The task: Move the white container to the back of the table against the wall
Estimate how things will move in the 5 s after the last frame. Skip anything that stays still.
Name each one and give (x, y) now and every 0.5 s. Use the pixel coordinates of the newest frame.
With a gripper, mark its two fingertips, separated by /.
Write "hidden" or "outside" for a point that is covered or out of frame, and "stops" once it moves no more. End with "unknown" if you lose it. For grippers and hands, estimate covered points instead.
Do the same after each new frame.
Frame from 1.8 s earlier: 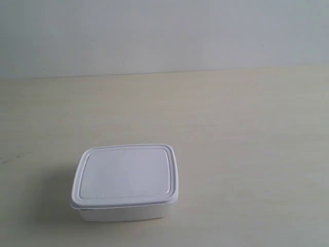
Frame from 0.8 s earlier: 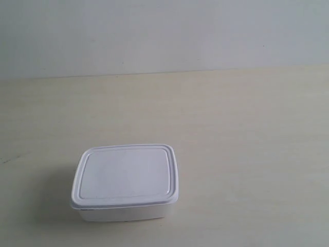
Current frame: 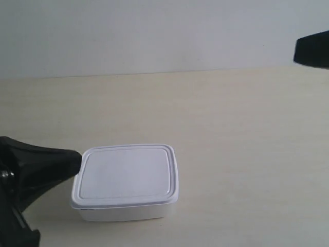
white lidded container: (125, 182) (125, 182) (125, 182) (125, 182) (128, 179) (132, 172) (138, 160) (141, 145) (143, 127) (144, 111) (144, 98)
robot's left gripper: (77, 161)/(78, 161) (87, 181)/(87, 182) (79, 243)/(80, 243) outside (104, 236)/(105, 237) (106, 220)/(106, 221) (116, 207)/(117, 207) (118, 190)/(119, 190) (122, 160)/(123, 161) (121, 141)/(122, 141) (125, 125)/(125, 125)
robot's right gripper: (294, 53)/(294, 53) (224, 86)/(225, 86) (153, 215)/(153, 215) (151, 229)/(151, 229) (152, 218)/(153, 217) (155, 201)/(155, 201) (162, 187)/(162, 186) (170, 172)/(170, 172) (168, 152)/(169, 152) (164, 133)/(164, 133) (157, 118)/(158, 118)

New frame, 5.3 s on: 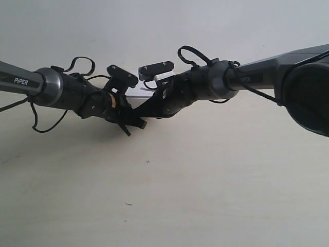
white lidded container: (144, 92) (145, 84) (145, 81) (145, 79) (145, 77) stops
robot's left gripper: (130, 117)/(131, 117) (130, 106)/(131, 106) (127, 103)/(128, 104) (133, 94)/(133, 95) (135, 97)/(136, 97) (137, 89)/(137, 90) (136, 94)/(136, 94) (128, 81)/(129, 82) (93, 70)/(94, 71) outside outside
robot's right gripper: (154, 112)/(154, 112) (161, 102)/(162, 102) (158, 100)/(158, 100) (157, 89)/(157, 89) (157, 85)/(157, 85) (160, 82)/(160, 82) (160, 81)/(160, 81) (164, 70)/(164, 70) (200, 33)/(201, 33) outside outside

